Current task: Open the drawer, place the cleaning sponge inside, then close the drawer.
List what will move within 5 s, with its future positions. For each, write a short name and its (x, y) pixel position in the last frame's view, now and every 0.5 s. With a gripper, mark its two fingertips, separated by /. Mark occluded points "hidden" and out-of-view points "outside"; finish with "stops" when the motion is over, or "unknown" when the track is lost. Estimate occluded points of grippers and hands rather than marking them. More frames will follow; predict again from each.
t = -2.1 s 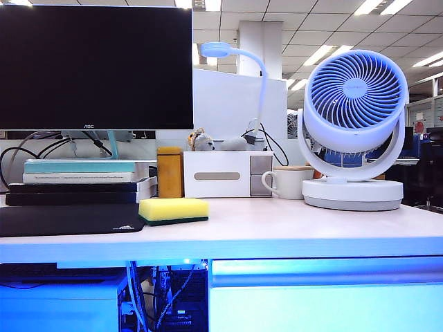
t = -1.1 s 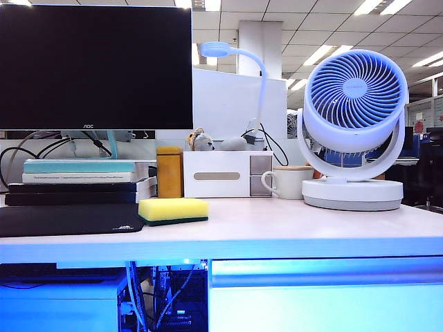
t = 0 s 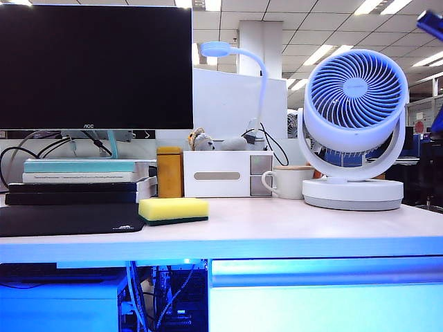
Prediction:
robot's right gripper: (433, 127)/(436, 130) (438, 142)/(442, 144) (422, 182)/(426, 185) outside outside outside outside outside outside outside outside

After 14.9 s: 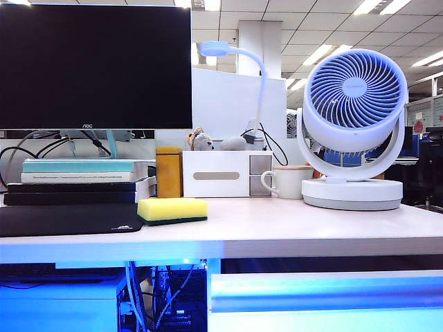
robot's right gripper: outside outside outside (362, 50)/(363, 52) (351, 153)/(353, 154) (378, 236)/(381, 237) (385, 268)/(387, 268) (382, 263)/(384, 264) (389, 290)/(392, 290) (377, 261)/(380, 261) (306, 170)/(317, 174)

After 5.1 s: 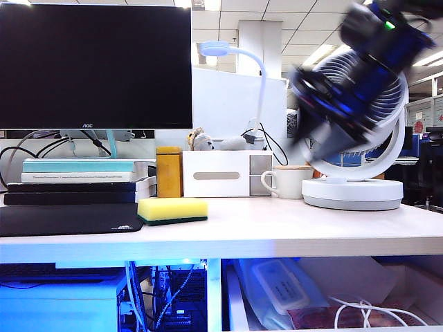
yellow and green sponge: (173, 211) (173, 211) (173, 211) (174, 212) (182, 192) (203, 170) (270, 161) (337, 151) (351, 237) (351, 286) (366, 304)
robot's right gripper: (282, 153)/(307, 163) (205, 124)/(239, 138) (177, 171)/(212, 185) (181, 203)/(207, 213) (192, 214)/(194, 215) (210, 166)/(213, 167) (311, 115)/(314, 116) (357, 158)/(360, 159) (369, 261)/(372, 261) (346, 281)/(351, 281) (326, 280)/(377, 282)

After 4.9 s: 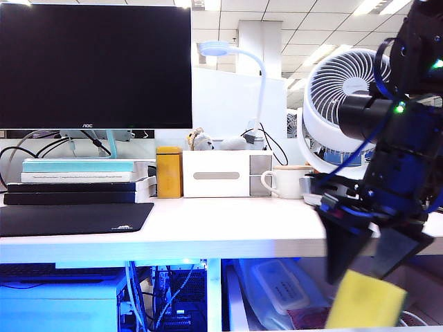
robot's right gripper: (332, 283)/(371, 284) (341, 261)/(361, 263) (358, 264)/(376, 267) (349, 269)/(401, 273) (342, 219)/(344, 220) (359, 66)/(362, 67) (412, 113)/(415, 114) outside outside outside outside

